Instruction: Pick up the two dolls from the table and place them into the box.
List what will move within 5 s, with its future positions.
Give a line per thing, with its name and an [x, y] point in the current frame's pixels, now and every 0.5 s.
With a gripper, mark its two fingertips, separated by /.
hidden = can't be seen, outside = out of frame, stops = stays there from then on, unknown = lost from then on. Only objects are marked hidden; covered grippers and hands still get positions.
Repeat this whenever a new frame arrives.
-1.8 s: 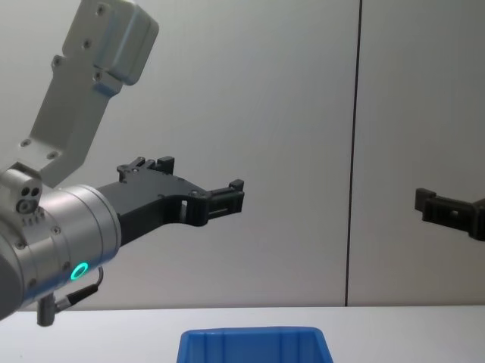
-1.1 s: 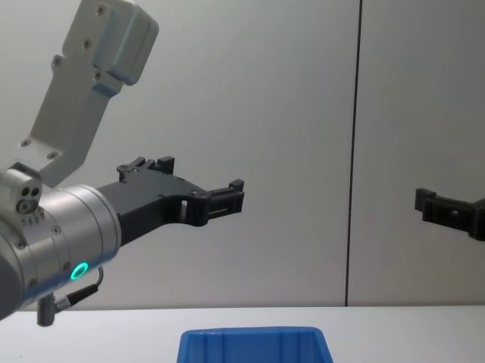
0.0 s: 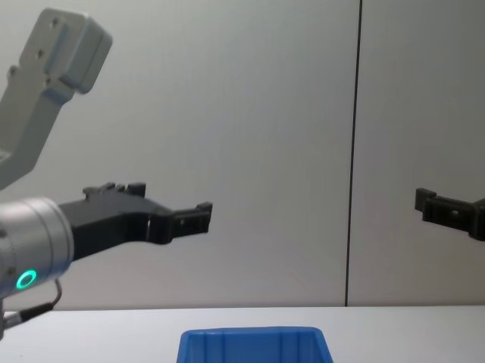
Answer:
left gripper: [139, 189]/[207, 209] [112, 241]/[180, 256] [85, 292]/[153, 304] outside outside outside outside outside outside outside [131, 291]/[155, 299]

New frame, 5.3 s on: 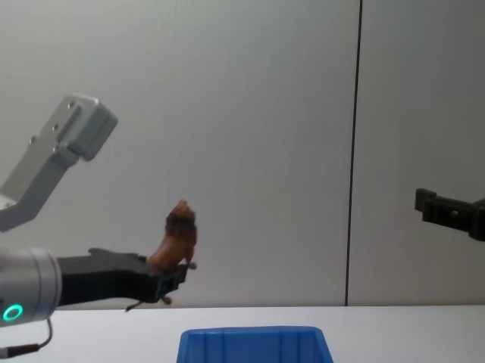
brown toy lion: [174, 249] [308, 361] [300, 360] stops
left gripper: [159, 262]/[183, 270] [206, 231]/[241, 244] [224, 206]/[269, 228] [184, 190]/[233, 216] [144, 174]/[197, 204] [106, 160]/[162, 194] [88, 151]/[146, 187] [82, 148]/[141, 184] stops
right gripper: [421, 198]/[483, 185] [421, 198]/[483, 185] [421, 198]/[483, 185] [431, 218]/[483, 205] [441, 239]/[483, 224] [454, 278]/[483, 263] [462, 327]/[483, 312] outside outside outside outside

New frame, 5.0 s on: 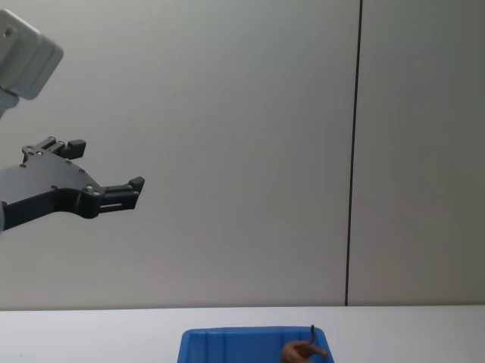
blue round toy: hidden [441, 347] [373, 308] [322, 291] hidden hidden hidden hidden hidden hidden hidden
right gripper: outside [427, 340]/[451, 339] [363, 289]/[385, 286] [286, 279]/[313, 272] [256, 297]/[299, 282] [290, 315]/[352, 297] [349, 341]/[416, 326] outside outside outside outside

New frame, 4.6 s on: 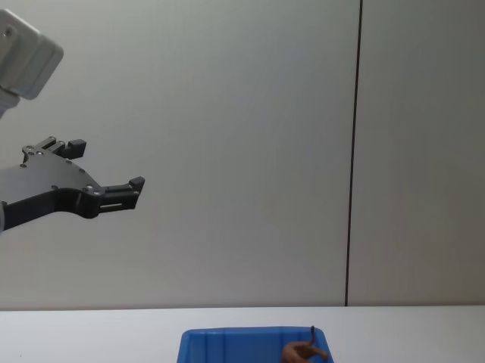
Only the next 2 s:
pink toy pig: hidden [382, 361] [343, 331] hidden hidden
right gripper: outside outside [308, 320]/[336, 308] [280, 315]/[323, 298] [279, 303]/[338, 283]

